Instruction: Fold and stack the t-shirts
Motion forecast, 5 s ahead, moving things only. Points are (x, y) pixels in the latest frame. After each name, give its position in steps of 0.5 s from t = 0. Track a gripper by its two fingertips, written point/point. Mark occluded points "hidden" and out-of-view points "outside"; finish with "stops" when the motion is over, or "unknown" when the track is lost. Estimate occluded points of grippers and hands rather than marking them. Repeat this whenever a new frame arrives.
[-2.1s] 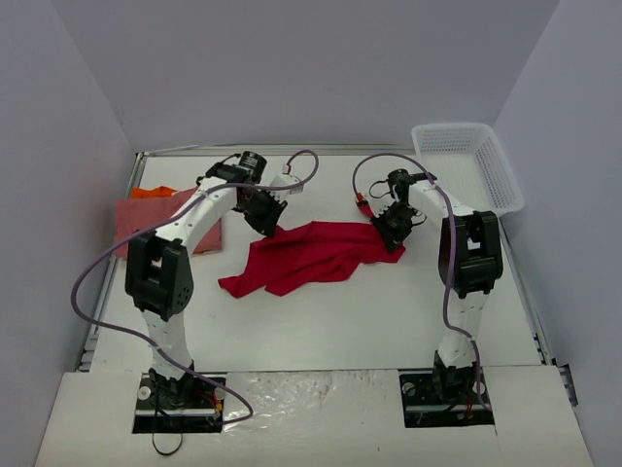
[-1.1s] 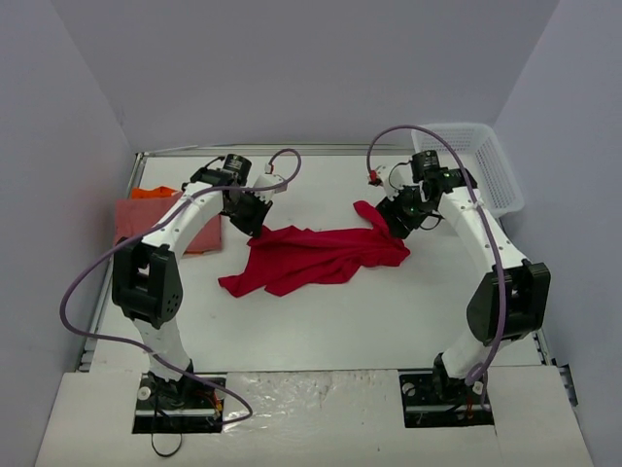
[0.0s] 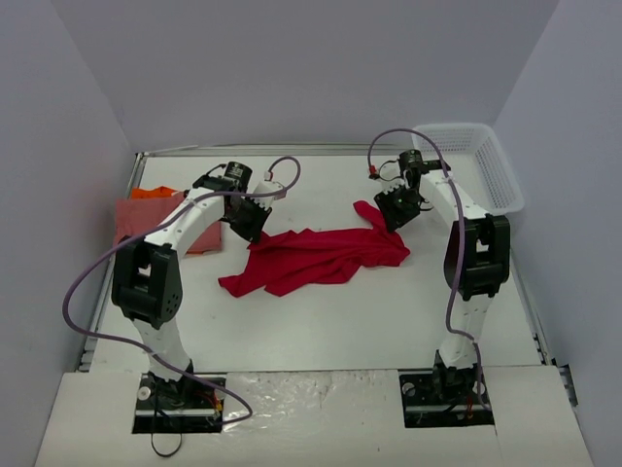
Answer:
red t-shirt: (314, 255) (314, 255) (314, 255) (314, 255) (309, 244) (302, 229) (298, 217) (308, 223) (313, 219) (311, 206) (310, 206)
left gripper: (254, 243)/(258, 242) (254, 243)/(258, 242) (254, 243)/(258, 242) (254, 244)/(258, 243) (238, 225)/(242, 224) (217, 201)/(221, 198) (198, 180)/(201, 177) (186, 187)/(190, 183) (184, 181)/(188, 177) (185, 173)/(189, 169) (167, 194)/(171, 189)
right gripper: (387, 230)/(394, 231) (386, 230)/(394, 231) (386, 241)/(392, 241) (385, 240)/(389, 240) (391, 217)/(395, 218) (399, 189)/(403, 191) (408, 163)/(412, 166) (425, 161)/(428, 165) (428, 149)/(432, 153) (424, 133)/(428, 137) (443, 139)/(446, 144)

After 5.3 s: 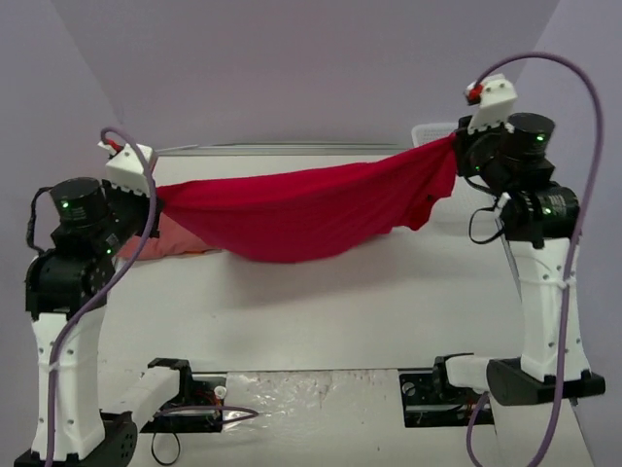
red t-shirt: (310, 205) (323, 258) (328, 241) stops
left gripper: (156, 206)/(160, 201) (173, 192)/(178, 188) (200, 178)/(219, 182) (209, 208)/(229, 213) (214, 245)/(233, 252) (214, 270)/(232, 281) (214, 291)/(227, 305) (214, 301)/(224, 315) (213, 307)/(221, 322) (213, 310)/(219, 323) (215, 306)/(219, 313)
right gripper: (454, 142)/(457, 148) (439, 140)/(443, 145) (390, 165)/(407, 164) (393, 189)/(413, 186) (406, 213)/(424, 210) (416, 240)/(433, 235) (415, 249)/(433, 243) stops

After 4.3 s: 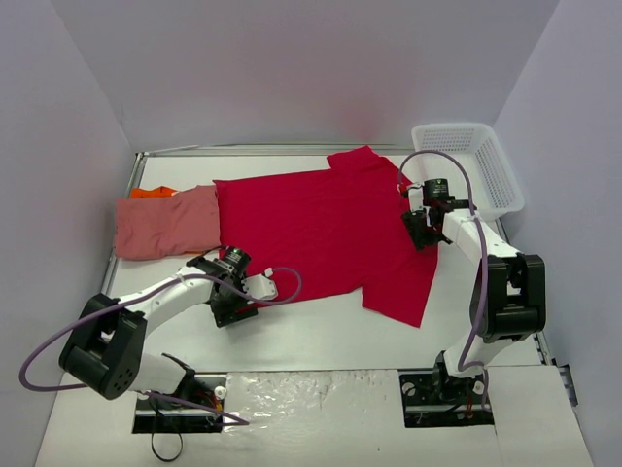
left gripper: (213, 311)/(220, 327) (214, 307)/(219, 317) (218, 302)/(222, 308) (223, 296)/(226, 299) (217, 284)/(220, 287) (213, 279)/(216, 281) stops
right gripper: (417, 249)/(434, 244) (417, 250)/(434, 245) (420, 258)/(437, 250) (423, 270)/(440, 261) (413, 285)/(433, 292) (397, 299)/(419, 312) (379, 313)/(403, 323) (369, 326)/(395, 334) (365, 329)/(392, 337) (366, 323)/(392, 331) (368, 318)/(394, 326)

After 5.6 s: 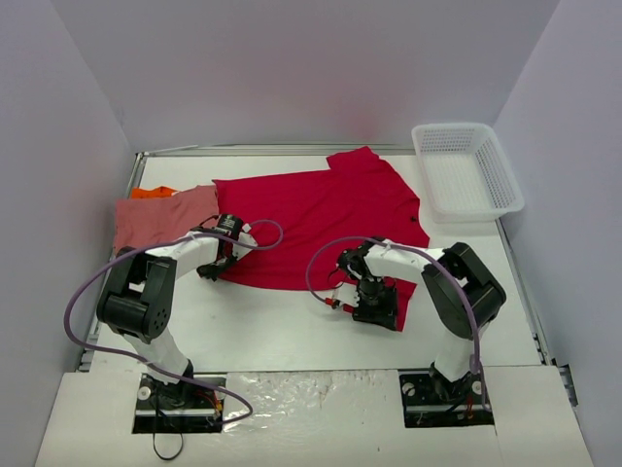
left gripper: (211, 278)/(215, 280) (212, 278)/(216, 280) (213, 279)/(217, 281) (215, 279)/(219, 281) (217, 285)/(221, 287) (213, 292)/(216, 294) (210, 295)/(214, 298) (211, 290)/(215, 292) (210, 276)/(214, 277) (213, 264)/(217, 266) (216, 260)/(220, 262)
right gripper: (371, 322)/(395, 329) (378, 322)/(395, 325) (379, 318)/(390, 320) (377, 314)/(384, 314) (378, 312)/(383, 311) (392, 314)/(396, 312) (412, 297)/(417, 295) (414, 273)/(419, 271) (403, 239)/(408, 238) (397, 223)/(402, 222) (395, 222)/(400, 221)

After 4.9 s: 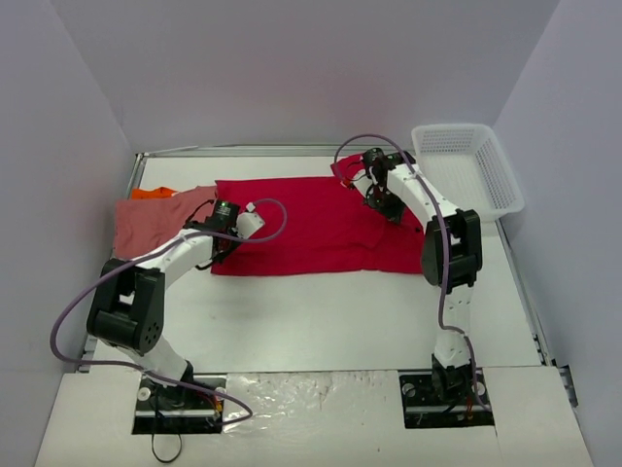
left gripper: (216, 262)/(220, 264) (218, 256)/(222, 258) (217, 255)/(222, 257) (214, 250)/(224, 253) (205, 246)/(217, 249) (214, 262)/(222, 265) (222, 273)/(228, 276) (221, 273)/(226, 276) (222, 272)/(226, 274) (222, 271)/(226, 273) (215, 281)/(219, 283)
right gripper: (395, 223)/(399, 222) (396, 220)/(401, 219) (394, 220)/(399, 219) (390, 212)/(397, 210) (392, 212)/(400, 208) (404, 219)/(410, 216) (406, 223)/(412, 220) (408, 225)/(413, 223) (407, 229)/(412, 227) (409, 234)/(414, 232) (419, 240)/(423, 238)

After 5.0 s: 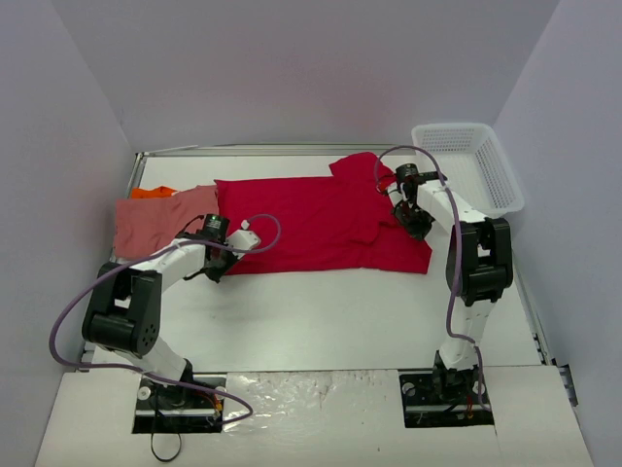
left gripper: (215, 281)/(219, 283) (210, 284)/(214, 286) (209, 278)/(213, 280) (210, 278)/(214, 280) (211, 277)/(215, 279) (211, 276)/(215, 278) (211, 275)/(215, 277) (212, 274)/(216, 276) (215, 278)/(219, 280) (220, 272)/(224, 274) (223, 267)/(227, 269)
right gripper: (419, 240)/(423, 238) (416, 249)/(420, 247) (418, 261)/(423, 259) (424, 249)/(429, 247) (423, 262)/(429, 259) (421, 270)/(428, 267) (423, 276)/(428, 274) (426, 274)/(430, 273) (426, 266)/(430, 265) stops

